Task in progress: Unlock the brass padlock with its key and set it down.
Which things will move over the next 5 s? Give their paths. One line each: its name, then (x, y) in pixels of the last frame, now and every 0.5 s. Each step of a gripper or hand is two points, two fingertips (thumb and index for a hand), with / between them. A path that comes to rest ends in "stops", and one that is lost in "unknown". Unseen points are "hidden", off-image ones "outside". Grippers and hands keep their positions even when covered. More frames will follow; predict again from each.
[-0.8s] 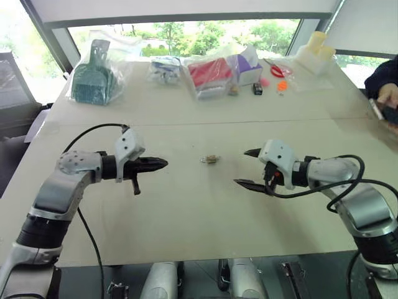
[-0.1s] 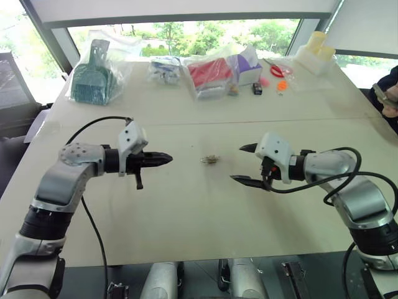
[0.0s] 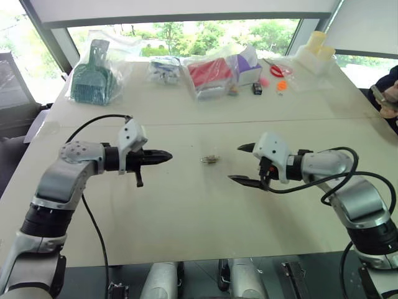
brass padlock: (209, 159) (209, 159) (209, 159) (206, 158) (201, 152) (199, 149) (201, 150) (201, 149) (200, 148) (199, 147) (197, 145)
small metal key: (218, 158) (218, 158) (218, 158) (215, 157) (210, 152) (209, 149) (210, 150) (210, 149) (210, 149) hidden hidden
left gripper: (173, 156)/(171, 155) (198, 158)/(194, 146) (210, 165)/(205, 147) (211, 164)/(208, 151) (205, 157)/(203, 149) (203, 155)/(202, 147) (204, 155)/(204, 147) (204, 154)/(204, 145) (203, 153)/(204, 145) (203, 152)/(203, 143) (202, 158)/(203, 136)
right gripper: (228, 176)/(237, 148) (226, 173)/(236, 146) (229, 174)/(241, 148) (227, 171)/(240, 143) (215, 165)/(222, 136) (208, 157)/(209, 141) (208, 151)/(208, 149) (210, 153)/(210, 144) (206, 155)/(204, 134) (200, 150)/(198, 138) (199, 145)/(197, 142)
hand on the left: (385, 94)/(382, 103) (396, 86)/(387, 100) (394, 87)/(387, 101) (386, 90)/(384, 100) (384, 89)/(381, 101) (391, 89)/(382, 102) (394, 91)/(383, 103) (393, 91)/(382, 103) (389, 89)/(381, 103) (385, 91)/(379, 105) (383, 94)/(378, 106)

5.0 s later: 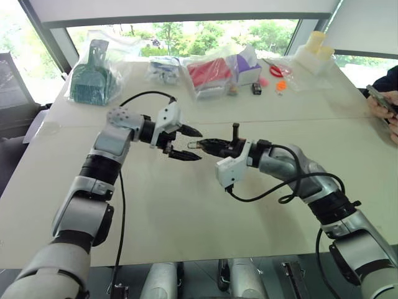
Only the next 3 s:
brass padlock: (197, 145) (197, 145) (197, 145) (197, 144) (201, 149) (208, 159) (208, 161)
left gripper: (202, 158)/(203, 136) (193, 137)/(192, 123) (192, 145)/(191, 143) (191, 145)/(189, 142) (184, 144)/(183, 142) (178, 145)/(177, 143) (180, 149)/(178, 148)
right gripper: (199, 145)/(197, 142) (200, 145)/(198, 141) (200, 145)/(198, 142) (199, 146)/(197, 142) (203, 151)/(201, 147) (210, 165)/(208, 152) (216, 176)/(214, 150)

